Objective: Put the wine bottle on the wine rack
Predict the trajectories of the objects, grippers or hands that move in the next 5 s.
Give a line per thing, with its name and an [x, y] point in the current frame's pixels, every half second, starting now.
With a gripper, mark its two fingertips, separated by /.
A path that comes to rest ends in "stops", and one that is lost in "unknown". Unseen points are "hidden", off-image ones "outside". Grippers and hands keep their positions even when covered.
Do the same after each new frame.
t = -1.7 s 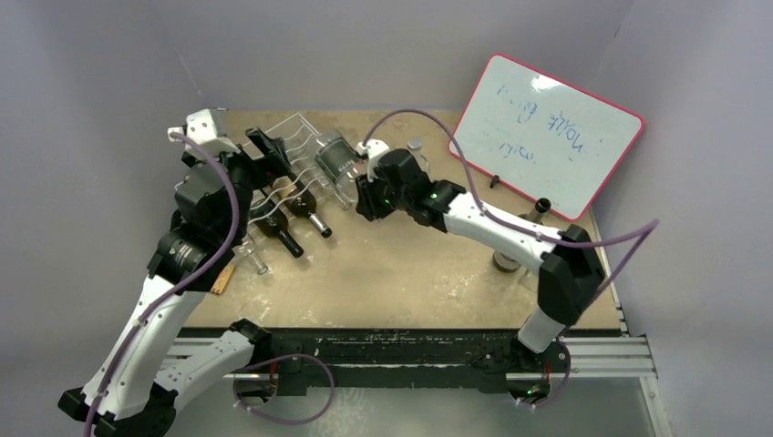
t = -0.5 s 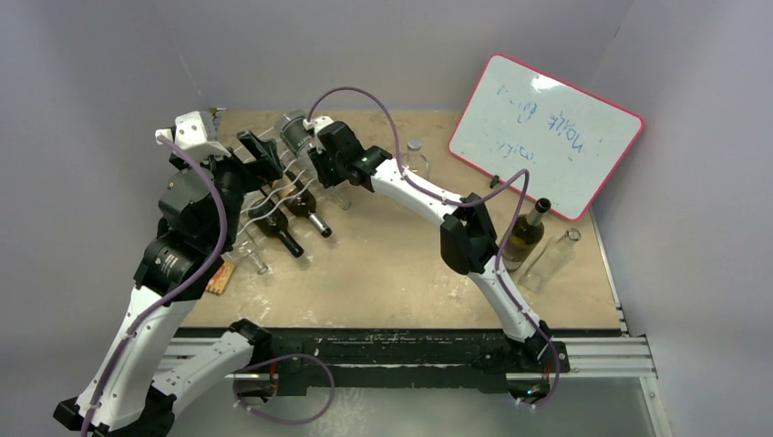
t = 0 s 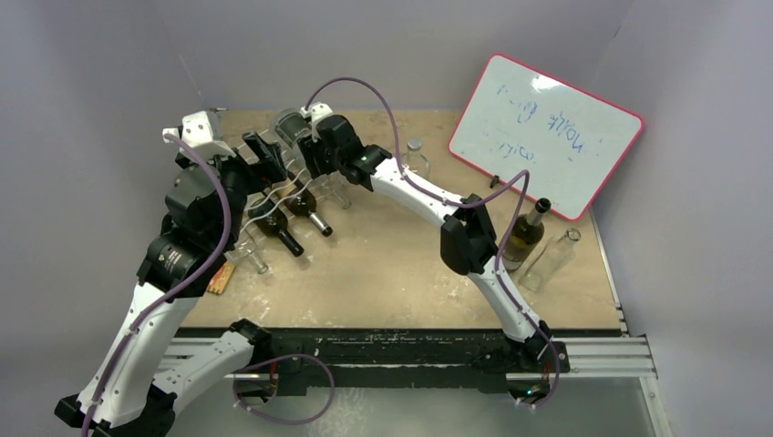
wide clear bottle with silver cap: [412, 177] [412, 177] [412, 177] [412, 177] [412, 177] [412, 178] [416, 182] [419, 188] [415, 194] [409, 196] [406, 197]
robot's left gripper: [235, 154]/[276, 143] [235, 155]/[277, 144] [239, 155]/[281, 146] [272, 162]/[311, 156] [288, 165]/[325, 160] [297, 171]/[333, 169] [301, 173]/[336, 174] stops
robot's right gripper: [308, 164]/[326, 154] [304, 151]/[328, 138] [343, 114]/[374, 103] [402, 144]/[432, 141] [405, 149]/[424, 146] [405, 151]/[416, 149] [418, 166]/[429, 164] [425, 180]/[436, 179] [424, 207]/[435, 205] [421, 236]/[431, 234] [422, 248]/[432, 245]

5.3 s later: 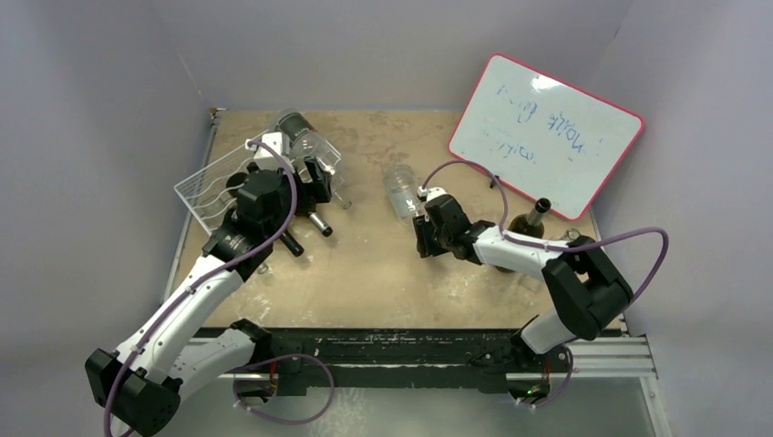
wide clear bottle with silver cap: [405, 197] [402, 198] [397, 200] [398, 196] [402, 192] [393, 175] [330, 159] [279, 148] [271, 156] stops
robot's left gripper: [292, 176]/[328, 174] [285, 175]/[322, 172] [284, 174]/[321, 171] [284, 175]/[321, 172] [282, 174]/[319, 171] [262, 159]/[302, 154] [215, 146]/[258, 138] [195, 147]/[240, 136] stops
robot's right gripper: [418, 248]/[432, 244] [407, 240]/[425, 234] [405, 239]/[422, 234] [404, 233]/[412, 230] [412, 235]/[421, 232] [410, 217]/[419, 213] [354, 202]/[363, 195] [300, 184]/[309, 178] [294, 194]/[303, 188] [287, 190]/[299, 183] [279, 181]/[297, 170]

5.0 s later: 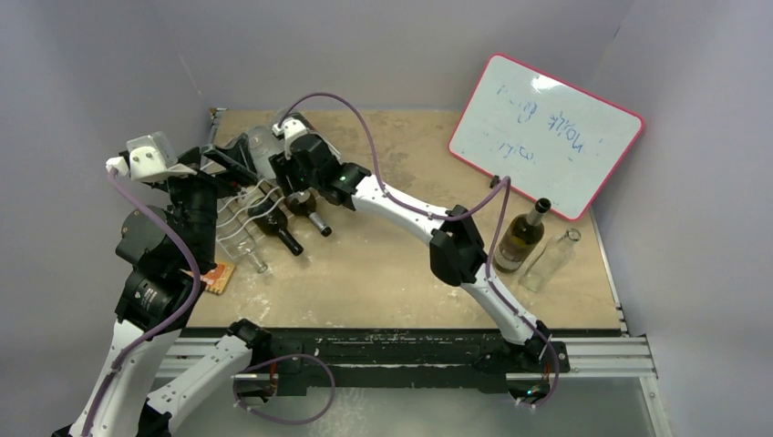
brown wine bottle with gold label: [521, 238] [521, 238] [521, 238] [521, 238] [519, 238] [515, 237] [490, 233] [434, 226] [406, 232] [391, 238] [382, 240]
robot's left gripper: [199, 144]/[244, 133] [199, 145]/[245, 134] [220, 154]/[264, 146] [265, 159]/[304, 156] [279, 157]/[316, 155] [287, 158]/[324, 158] [323, 169]/[354, 175] [368, 210]/[393, 228] [377, 228]/[396, 254] [375, 227]/[394, 254] [379, 233]/[392, 258]
robot's right gripper: [278, 180]/[296, 169] [282, 136]/[306, 123] [407, 134]/[437, 129] [509, 142]/[541, 153] [525, 177]/[554, 192] [530, 201]/[543, 209] [501, 191]/[512, 194] [443, 186]/[453, 185] [415, 190]/[422, 188] [404, 194]/[409, 191] [399, 196]/[403, 192]

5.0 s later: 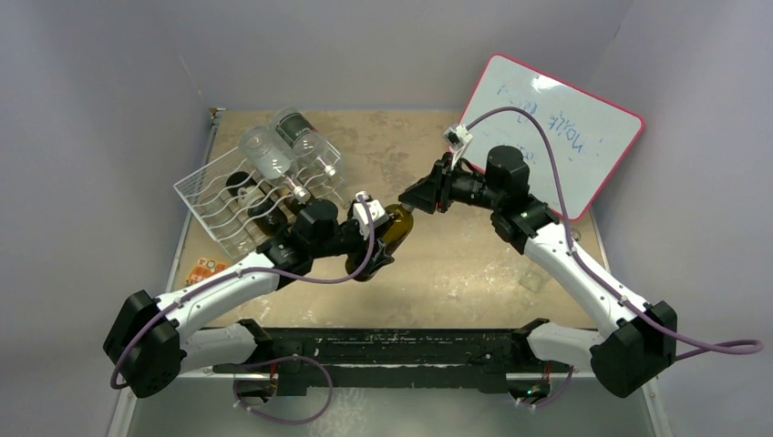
brown wine bottle with gold label: [382, 240] [368, 227] [364, 209] [342, 204] [337, 203] [337, 203] [344, 180] [321, 166] [256, 189] [248, 185] [248, 187]
robot's left gripper: [379, 233]/[392, 258] [362, 216]/[374, 245] [347, 187]/[348, 217] [342, 182]/[337, 209] [339, 182]/[334, 208] [337, 181]/[333, 212] [322, 163]/[339, 201] [257, 108]/[312, 132] [239, 103]/[296, 113] [222, 114]/[279, 119] [220, 117]/[278, 121]
robot's right gripper: [398, 197]/[403, 192] [402, 199]/[414, 184] [411, 197]/[428, 176] [386, 231]/[401, 210] [376, 236]/[383, 225] [375, 236]/[380, 229] [379, 221]/[386, 215] [350, 212]/[356, 206] [277, 232]/[285, 226] [261, 222]/[270, 218] [263, 230]/[271, 226]

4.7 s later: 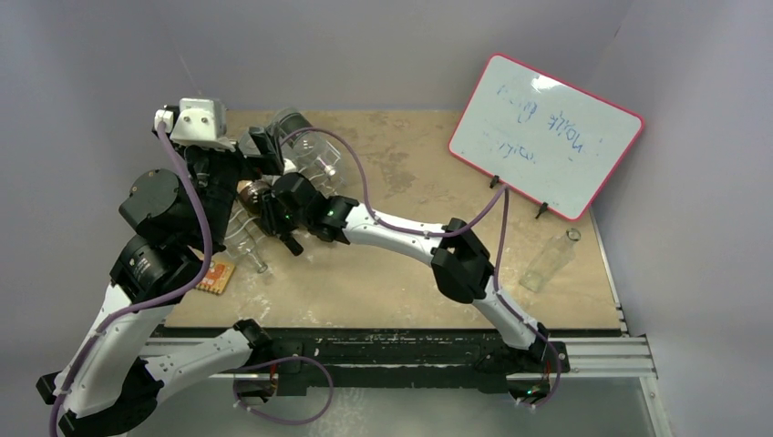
slim clear glass bottle: [550, 261] [550, 261] [550, 261] [550, 261] [550, 261] [550, 261] [550, 261] [550, 261] [550, 261] [548, 259] [529, 247]
robot's left gripper: [221, 116]/[278, 121] [220, 117]/[277, 121] [218, 118]/[276, 122] [211, 117]/[269, 121] [233, 151]/[285, 155] [290, 172]/[332, 180] [300, 173]/[341, 181] [308, 174]/[347, 183] [311, 174]/[350, 183] stops
robot's right gripper: [260, 225]/[269, 221] [260, 229]/[271, 224] [249, 228]/[274, 216] [274, 185]/[305, 173] [407, 139]/[441, 139] [514, 146]/[551, 161] [564, 182]/[595, 208] [566, 209]/[593, 236] [567, 215]/[585, 232] [564, 217]/[580, 233] [551, 208]/[561, 215]

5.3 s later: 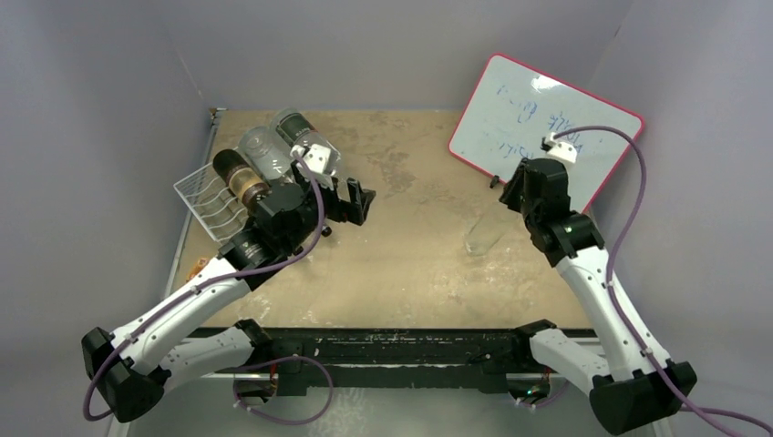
slim clear glass bottle: [493, 225] [447, 222] [424, 229] [416, 232] [404, 235] [386, 229] [375, 223] [370, 221] [367, 217] [369, 209] [374, 193]
robot's left gripper: [338, 178]/[374, 192] [388, 217]/[415, 235] [405, 225]/[428, 245] [408, 228]/[426, 248] [407, 229]/[421, 246] [377, 214]/[384, 237] [364, 205]/[365, 227] [361, 204]/[361, 225] [360, 203]/[359, 224] [359, 190]/[363, 223] [339, 166]/[364, 203]
robot's right gripper: [508, 185]/[518, 189] [459, 178]/[468, 179] [444, 184]/[451, 186] [439, 189]/[446, 191] [433, 190]/[446, 194] [430, 194]/[448, 185] [400, 223]/[414, 206] [387, 237]/[396, 220] [382, 238]/[387, 225] [384, 226]/[394, 214] [389, 212]/[403, 202]

